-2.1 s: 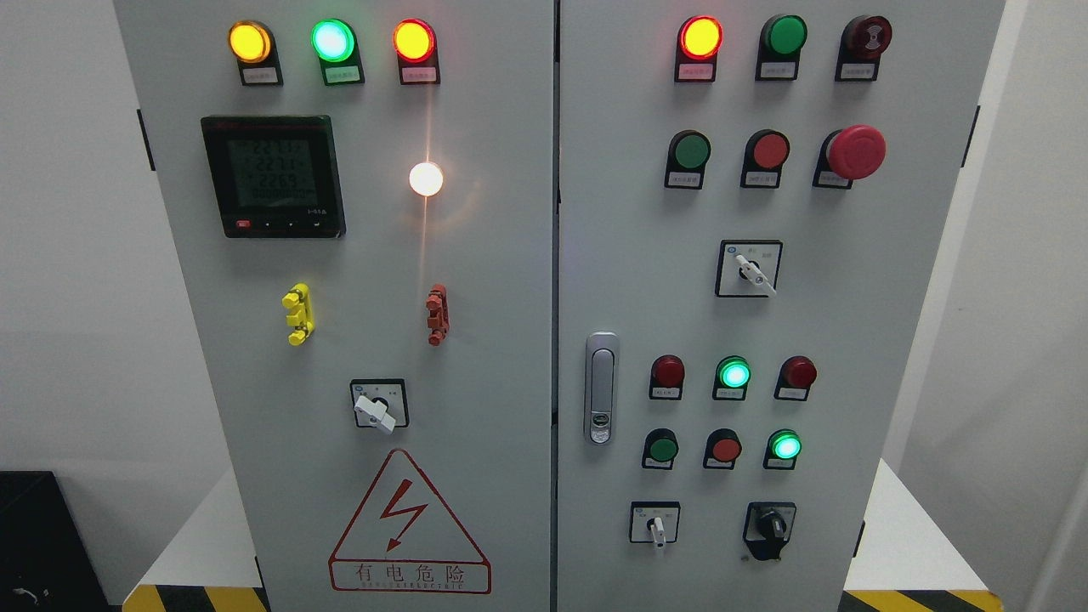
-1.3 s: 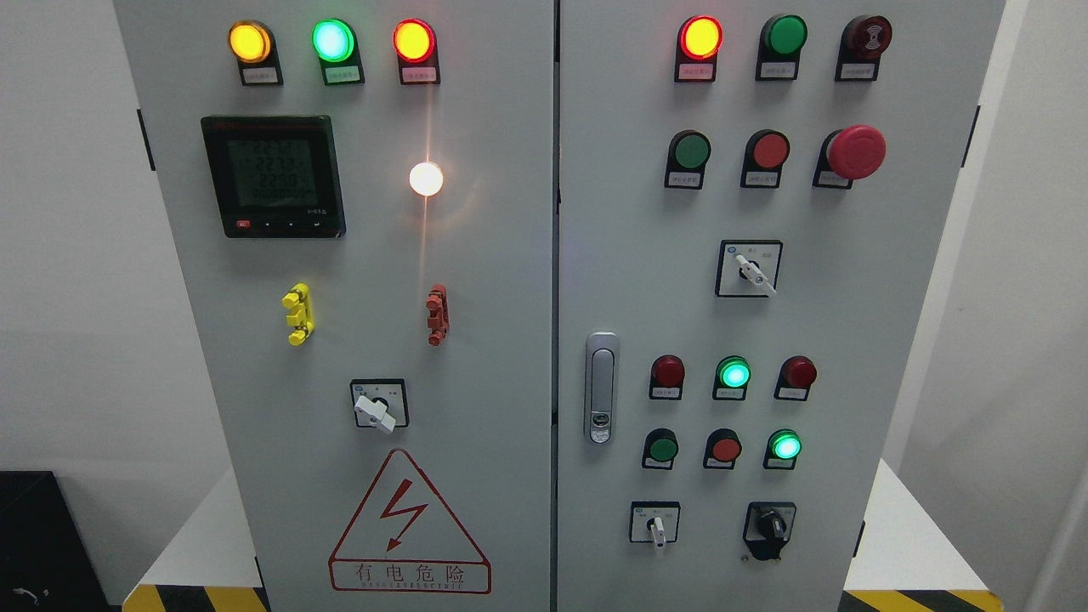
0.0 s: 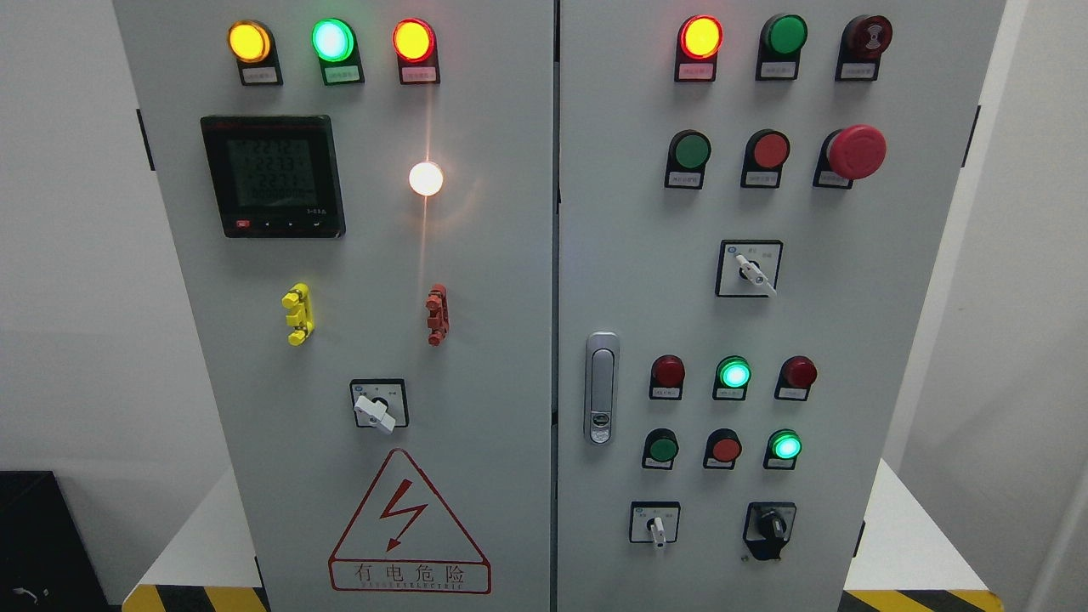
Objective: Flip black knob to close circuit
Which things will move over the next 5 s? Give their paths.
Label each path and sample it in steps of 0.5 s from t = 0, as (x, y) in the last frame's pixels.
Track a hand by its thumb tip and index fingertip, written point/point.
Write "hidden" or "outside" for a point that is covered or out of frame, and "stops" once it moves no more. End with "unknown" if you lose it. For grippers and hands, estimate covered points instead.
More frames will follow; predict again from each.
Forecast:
grey robot hand: outside outside outside outside outside outside outside outside (727, 593)/(789, 606) (740, 570)/(801, 601) (746, 556)/(805, 598)

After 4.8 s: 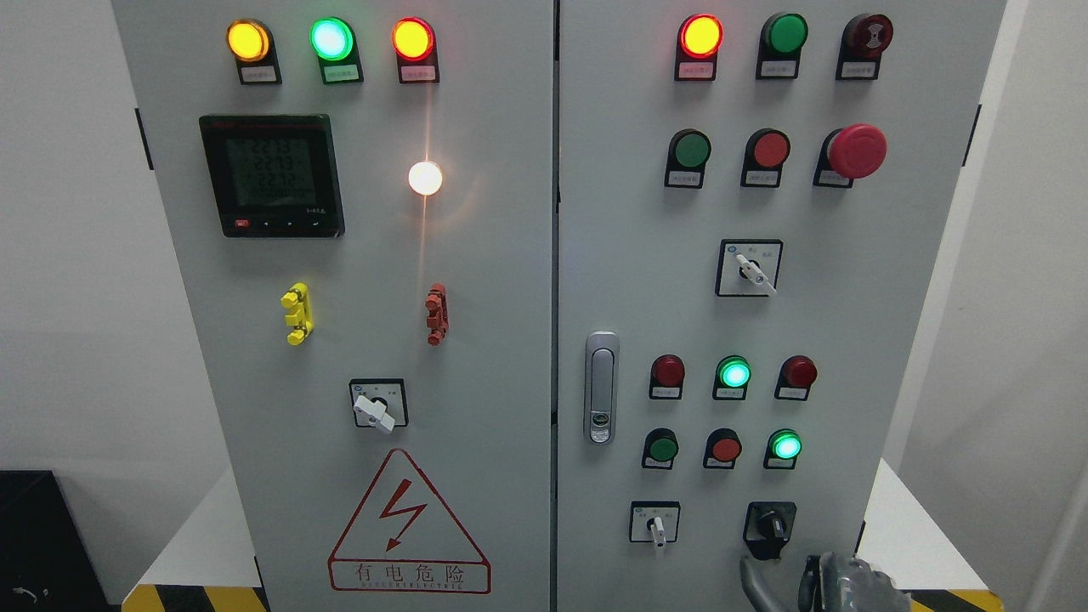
grey robot hand: (745, 559)/(804, 600) (748, 551)/(806, 595) (749, 547)/(810, 589) (752, 545)/(813, 587) (754, 544)/(815, 586) (756, 544)/(818, 586) (761, 544)/(823, 585) (764, 544)/(827, 585) (769, 546)/(832, 585) stops

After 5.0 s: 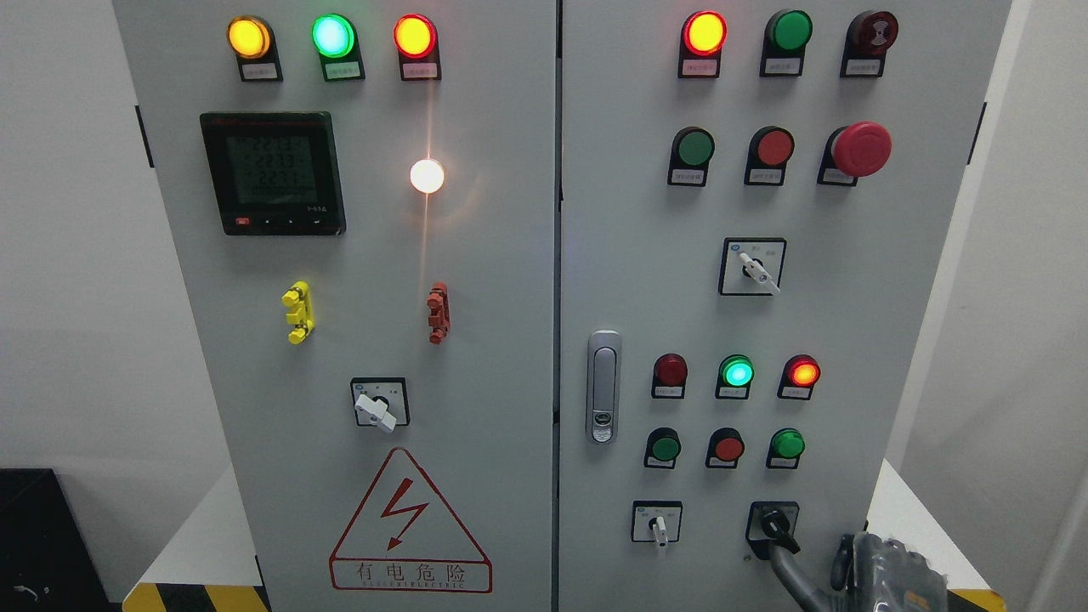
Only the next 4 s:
grey robot hand: (777, 547)/(838, 583) (777, 546)/(838, 581) (772, 544)/(833, 580) (757, 544)/(816, 583) (744, 549)/(803, 590) (738, 558)/(799, 598) outside outside outside

